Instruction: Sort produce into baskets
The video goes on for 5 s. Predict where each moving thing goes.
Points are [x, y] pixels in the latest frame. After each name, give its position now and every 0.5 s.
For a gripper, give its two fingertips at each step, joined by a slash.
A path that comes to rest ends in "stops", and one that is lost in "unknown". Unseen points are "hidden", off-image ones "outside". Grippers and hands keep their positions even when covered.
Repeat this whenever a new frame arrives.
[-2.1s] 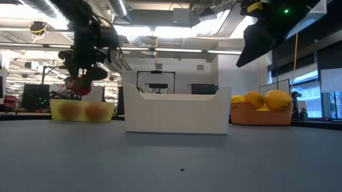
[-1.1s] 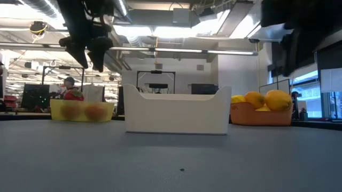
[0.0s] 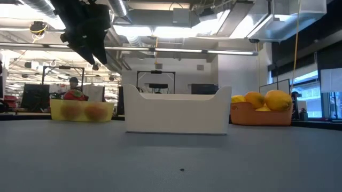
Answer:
red apple: hidden hidden hidden hidden hidden [276, 51] [247, 42] [210, 22] [184, 10] [176, 4] [162, 10]
robot's left gripper: [95, 64]/[105, 64] [95, 64]/[105, 64] [95, 64]/[105, 64] [95, 64]/[105, 64] [94, 64]/[106, 63] [109, 55]/[116, 49] [129, 25]/[132, 7] [157, 17]/[156, 0] [178, 7]/outside [177, 5]/outside [170, 7]/outside
robot's right gripper: outside outside outside outside outside [301, 53]/[291, 51] [253, 45]/[250, 41] [218, 24]/[217, 23] [189, 4]/[189, 10] outside/[184, 3] outside/[201, 0]

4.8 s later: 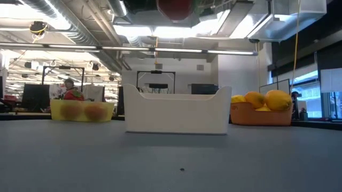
red apple: [175, 2] [141, 22] [111, 51] [99, 72] [96, 85] [93, 97] [91, 102] stops
robot's left gripper: [177, 4]/outside [144, 19]/[149, 11] [104, 55]/[114, 57] [91, 74]/[101, 79] [89, 87]/[99, 92] [84, 90]/[98, 98] [99, 77]/[112, 80] [107, 73]/[118, 72] [113, 69]/[116, 69] [115, 67]/[115, 67] [117, 61]/[117, 61]
robot's right gripper: outside [240, 0]/[236, 10] [263, 57]/[265, 52] [275, 92]/[276, 83] [273, 93]/[274, 85] [271, 92]/[272, 84] [264, 90]/[265, 84] [256, 87]/[256, 81] [264, 90]/[262, 83] [258, 94]/[257, 91] [255, 85]/[255, 85]

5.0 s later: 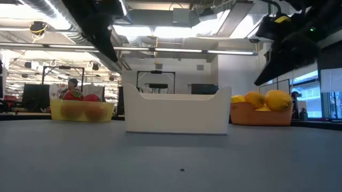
robot's left gripper: [117, 61]/[117, 61] [114, 49]/[114, 49] [102, 41]/[102, 41] [97, 42]/[97, 42] [86, 49]/[86, 48] [87, 43]/[87, 43] [90, 48]/[90, 48] stops
robot's right gripper: [255, 85]/[255, 85] [258, 72]/[258, 72] [261, 61]/[260, 61] [269, 57]/[269, 58] [272, 55]/[272, 56] [270, 58]/[270, 58] stops

